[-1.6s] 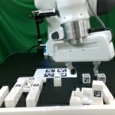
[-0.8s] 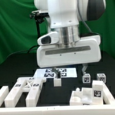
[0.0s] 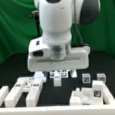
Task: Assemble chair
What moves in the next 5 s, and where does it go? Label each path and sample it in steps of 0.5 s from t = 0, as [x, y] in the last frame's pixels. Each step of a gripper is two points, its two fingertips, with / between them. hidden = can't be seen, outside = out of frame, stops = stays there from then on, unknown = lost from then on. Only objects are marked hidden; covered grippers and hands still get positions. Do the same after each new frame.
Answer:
white chair leg: [57, 80] [57, 80] [57, 80] [57, 80] [59, 78] [62, 74] [65, 70] [67, 71] [68, 71] [71, 72] [71, 76]
gripper: [50, 78]/[68, 77] [51, 77]/[68, 75] [52, 77]/[68, 76] [51, 80]/[67, 80] [54, 81]/[64, 81] [55, 81]/[62, 81] [60, 68]/[68, 67] [62, 71]/[70, 70] [64, 68]/[72, 67] [69, 66]/[79, 65] [65, 68]/[75, 68]

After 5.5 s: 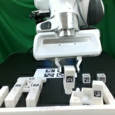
white chair leg: [69, 80] [74, 84] [77, 88] [76, 90] [75, 90] [74, 91] [74, 91] [74, 91] [74, 91] [77, 91] [81, 91]
white chair seat: [86, 98] [86, 98] [86, 98] [86, 98] [86, 98] [86, 98] [86, 98] [86, 98] [87, 98] [90, 99] [91, 99]
white chair leg: [98, 92] [98, 92] [97, 92] [97, 92] [97, 92] [97, 91] [97, 91] [97, 91] [99, 92] [102, 92] [104, 93]
gripper: [64, 73]/[74, 72] [72, 79]/[81, 78] [72, 83]/[81, 82] [71, 84]/[81, 83] [66, 84]/[86, 83] [65, 84]/[86, 83] [62, 82]/[84, 80] [61, 87]/[83, 84] [68, 86]/[77, 86] [72, 84]/[79, 86] [82, 84]/[84, 87]

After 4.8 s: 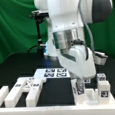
white chair leg: [79, 91] [82, 91] [80, 91] [81, 91] [81, 91] [81, 91] [81, 91] [81, 91] [81, 91] [81, 91] [82, 92]
gripper: [76, 84]/[80, 87] [82, 84]/[85, 87] [76, 84]/[95, 87] [70, 87]/[92, 86] [75, 86]/[87, 86] [76, 86]/[82, 87] [78, 85]/[80, 87] [73, 86]/[90, 88] [72, 88]/[93, 88] [77, 88]/[87, 89] [81, 87]/[83, 90]

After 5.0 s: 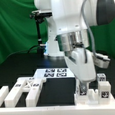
gripper: [81, 87]/[83, 90] [81, 87]/[86, 90] [73, 87]/[93, 88] [71, 89]/[92, 89] [76, 88]/[85, 89] [80, 87]/[83, 90] [76, 86]/[87, 91] [70, 88]/[91, 89] [71, 89]/[89, 88] [75, 88]/[85, 88] [79, 87]/[84, 90]

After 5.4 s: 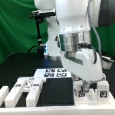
gripper: [78, 87]/[84, 91] [71, 88]/[91, 90] [68, 90]/[90, 89] [72, 90]/[84, 89] [75, 89]/[84, 90] [79, 88]/[82, 91] [79, 88]/[82, 93] [70, 87]/[88, 91] [68, 89]/[90, 90] [75, 89]/[83, 90] [80, 88]/[84, 91]

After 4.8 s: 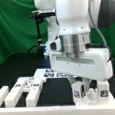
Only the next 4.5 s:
gripper: [76, 89]/[84, 90] [83, 87]/[83, 91] [80, 87]/[79, 91] [80, 80]/[80, 88] [80, 80]/[81, 88] [80, 77]/[89, 83] [79, 74]/[94, 78] [67, 83]/[87, 83] [67, 86]/[87, 86] [63, 100]/[83, 101]

